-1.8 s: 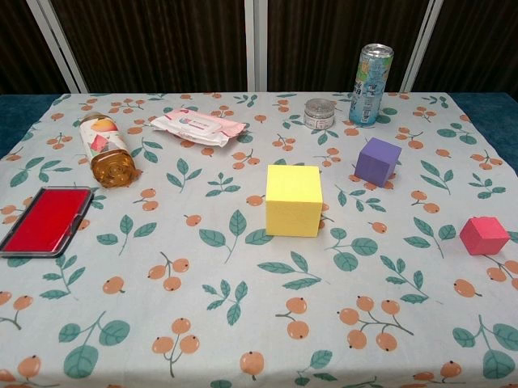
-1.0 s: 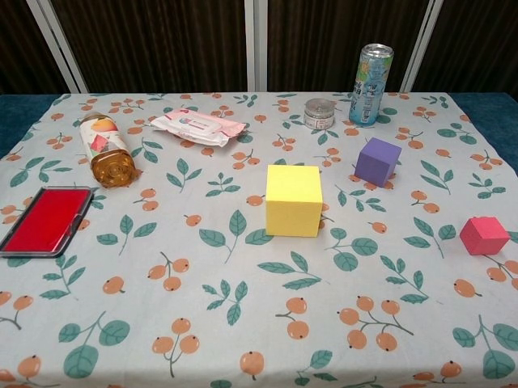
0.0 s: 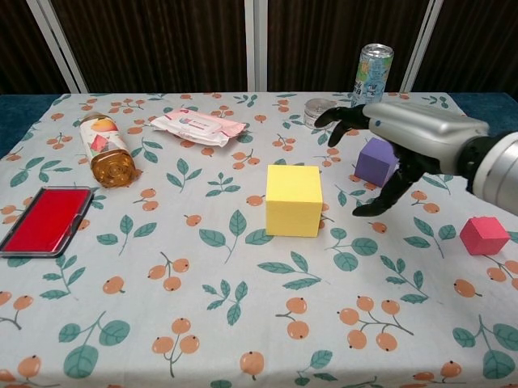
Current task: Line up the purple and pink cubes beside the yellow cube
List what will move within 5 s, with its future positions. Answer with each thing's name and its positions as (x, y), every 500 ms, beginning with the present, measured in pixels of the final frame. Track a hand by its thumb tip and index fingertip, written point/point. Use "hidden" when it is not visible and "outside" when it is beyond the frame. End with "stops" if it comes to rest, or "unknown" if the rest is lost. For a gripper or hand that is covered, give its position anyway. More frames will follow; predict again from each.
yellow cube: (294, 200) (294, 200) (277, 184) (263, 179) (259, 178) stops
purple cube: (377, 162) hidden (377, 162) hidden hidden (377, 162) (377, 162) (376, 165) (357, 168) (321, 170) (310, 175)
right robot hand: (354, 213)/(330, 145) (311, 216)/(296, 165) (289, 200)/(283, 152) (277, 195)/(269, 144) (335, 179)/(313, 129) (410, 163)/(373, 117) (400, 168)/(366, 132) (388, 174)/(362, 143) (368, 179)/(350, 147) (330, 181)/(320, 147) (320, 187)/(311, 151)

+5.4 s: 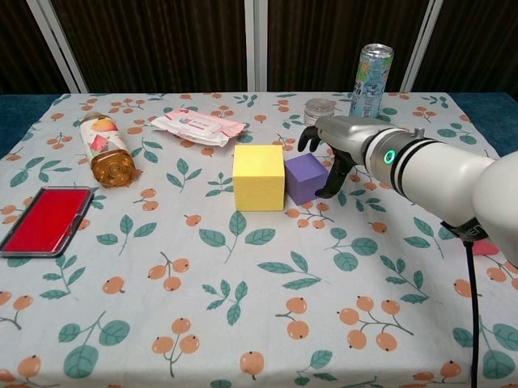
pink cube: (484, 235) (484, 235) (484, 235) (484, 235) (484, 235) (484, 235) (484, 235) (484, 235) (484, 235) (484, 235) (472, 215)
right robot hand: (316, 193)/(312, 151) (337, 179)/(330, 128) (336, 173)/(329, 120) (324, 177)/(319, 122) (324, 178)/(319, 122) (320, 180)/(314, 125) (326, 175)/(318, 121) (414, 197)/(391, 148) (480, 233)/(449, 191) (491, 250)/(467, 217) (480, 226)/(464, 199)

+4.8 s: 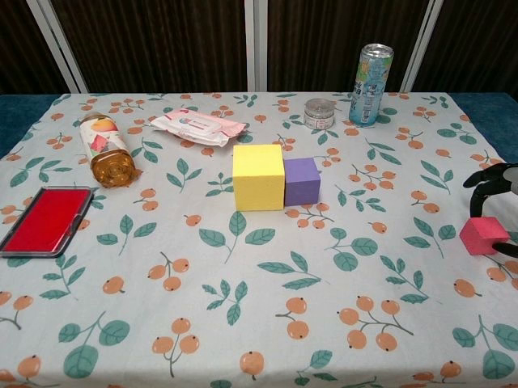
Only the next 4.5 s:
pink cube: (484, 235) (453, 186) (368, 174) (336, 176) (329, 178) (327, 181) (326, 182) (326, 182) (321, 183) (321, 183)
right robot hand: (493, 247)/(475, 219) (461, 195)/(448, 170) (372, 181)/(363, 160) (340, 182)/(331, 162) (332, 185)/(324, 164) (329, 188)/(320, 166) (331, 187)/(317, 159) (363, 195)/(345, 166) (347, 209)/(333, 178) (401, 170)/(381, 134)

